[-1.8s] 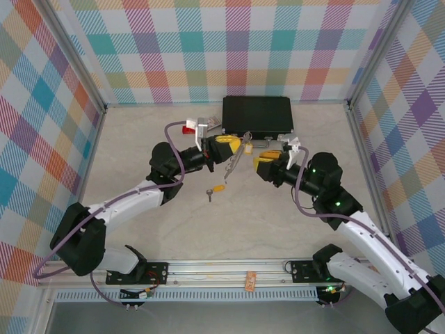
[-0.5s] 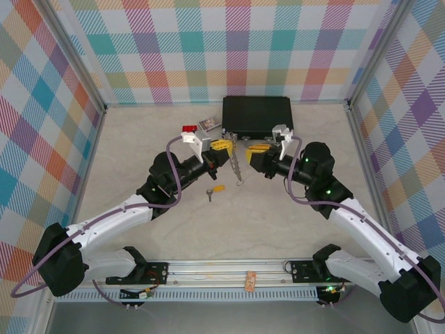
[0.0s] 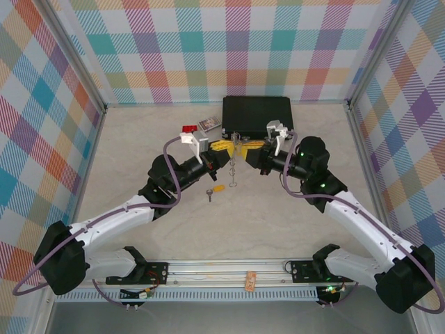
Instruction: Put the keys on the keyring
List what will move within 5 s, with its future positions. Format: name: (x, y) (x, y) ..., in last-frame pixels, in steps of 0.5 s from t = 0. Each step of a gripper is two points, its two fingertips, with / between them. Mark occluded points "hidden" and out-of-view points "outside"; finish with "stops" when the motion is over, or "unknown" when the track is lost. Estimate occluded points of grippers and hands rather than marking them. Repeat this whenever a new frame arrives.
metal plate with keyrings: (234, 159) (237, 157) (238, 160) (236, 161) (241, 161) (237, 160) (237, 159) (238, 160) (237, 163) (239, 171) (240, 175)
key with pale yellow tag: (238, 145) (236, 141) (240, 143) (242, 143) (241, 144) (241, 144) (241, 143) (242, 143) (242, 146) (243, 155) (243, 161)
robot's left gripper: (233, 144)/(233, 144) (234, 142)/(234, 143) (236, 144)/(236, 144) (237, 145)/(237, 145) (237, 146)/(237, 146) (236, 143)/(236, 143) (237, 144)/(237, 144) (238, 144)/(238, 144) (238, 142)/(239, 145) (233, 143)/(234, 147) (237, 155)/(237, 158)
robot's right gripper: (241, 149)/(243, 147) (243, 146)/(244, 145) (240, 149)/(241, 147) (240, 149)/(240, 148) (245, 143)/(247, 141) (245, 147)/(246, 145) (242, 148)/(243, 146) (241, 147)/(241, 146) (243, 149)/(243, 149) (244, 158)/(244, 158) (245, 163)/(245, 163)

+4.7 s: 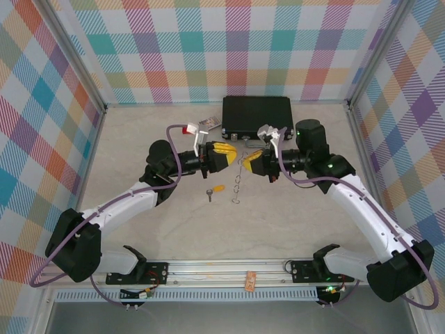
metal plate with keyrings: (240, 174) (240, 175) (239, 177) (240, 174) (241, 170) (238, 170) (236, 167) (232, 161) (201, 160) (189, 168) (187, 170)
key with pale yellow tag: (243, 159) (243, 163) (243, 168) (242, 162) (241, 157) (241, 152) (234, 149) (224, 146) (193, 150) (177, 163) (175, 162)
robot's left gripper: (235, 149)/(236, 153) (238, 157)/(238, 160) (240, 158)/(240, 161) (240, 162)/(240, 162) (239, 157)/(239, 158) (235, 154)/(236, 154) (234, 152)/(234, 152) (229, 150)/(229, 151) (196, 151)/(196, 151) (180, 162)/(180, 162) (174, 162)/(174, 162)
robot's right gripper: (245, 163)/(245, 163) (245, 163)/(245, 163) (244, 164)/(244, 164) (245, 164)/(245, 164) (254, 163)/(258, 158) (253, 158)/(259, 153) (252, 157)/(258, 152) (248, 158)/(254, 154) (235, 178)/(241, 176) (208, 177)/(214, 174) (209, 188)/(214, 185)

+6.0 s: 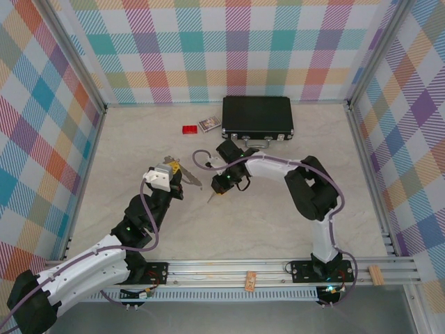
metal plate with keyrings: (183, 172) (194, 177) (205, 175) stops
key with pale yellow tag: (171, 160) (186, 163) (197, 163) stops
key with yellow tag: (216, 193) hidden hidden (259, 189) hidden hidden (259, 193) stops
robot's left gripper: (176, 163)/(176, 163) (188, 166)/(188, 166) (199, 166)/(199, 166) stops
robot's right gripper: (215, 190)/(215, 190) (245, 181)/(245, 181) (264, 200)/(264, 200) (262, 179)/(262, 179) (264, 176)/(264, 176) (266, 193)/(266, 193) (264, 196)/(269, 197) (265, 189)/(270, 190) (265, 201)/(268, 203) (265, 198)/(268, 200) (265, 197)/(266, 197)

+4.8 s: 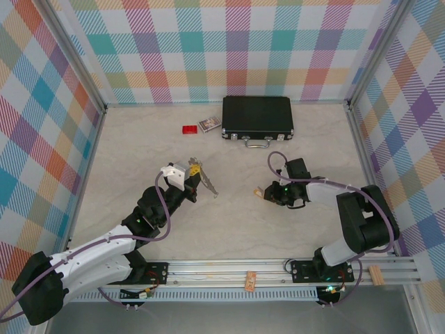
metal plate with keyrings: (203, 176) (203, 177) (203, 178) (219, 176) (233, 179) (239, 183) (228, 185) (220, 187) (220, 189) (222, 192) (222, 193)
key with pale yellow tag: (195, 163) (196, 162) (197, 163) (212, 162) (227, 166) (236, 170) (227, 173) (218, 175) (216, 176) (219, 178) (222, 179)
key with yellow tag: (260, 193) (260, 193) (266, 190) (271, 176) (264, 172) (256, 171) (245, 173) (237, 177) (234, 181) (232, 186) (230, 186)
robot's left gripper: (198, 166)/(198, 166) (198, 166)/(199, 166) (199, 167)/(199, 167) (214, 166)/(214, 166) (231, 169)/(231, 169) (238, 170)/(238, 170) (228, 174)/(228, 174) (217, 180)/(217, 180) (219, 181)/(219, 181) (221, 183)/(221, 183) (221, 184)/(221, 185)
robot's right gripper: (265, 198)/(267, 198) (265, 198)/(265, 198) (267, 188)/(267, 188) (274, 170)/(274, 170) (268, 162)/(268, 162) (260, 164)/(260, 164) (238, 177)/(238, 177) (238, 174)/(238, 174) (235, 177)/(235, 177) (232, 185)/(232, 185) (231, 184)/(231, 184)

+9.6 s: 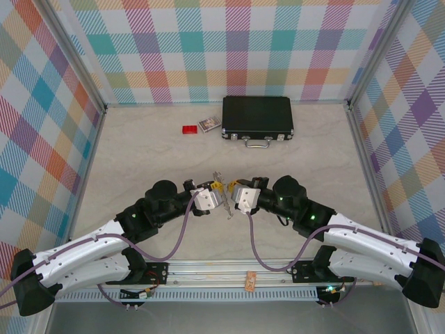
key with pale yellow tag: (219, 180) (219, 180) (219, 180) (220, 180) (220, 181) (222, 184) stops
key with yellow tag: (229, 187) (228, 189) (230, 189) (231, 189) (232, 190) (231, 193) stops
robot's left gripper: (221, 186)/(221, 186) (222, 186)/(222, 186) (222, 186)/(222, 186) (222, 186)/(222, 186) (222, 187)/(222, 187) (223, 191)/(223, 191) stops
robot's right gripper: (230, 185)/(230, 185) (229, 187)/(229, 187) (229, 185)/(229, 185) (232, 184)/(232, 184) (233, 188)/(233, 188) (231, 191)/(231, 191) (230, 191)/(230, 191) (230, 193)/(230, 193) (229, 194)/(229, 194) (227, 197)/(227, 197) (230, 194)/(230, 194)

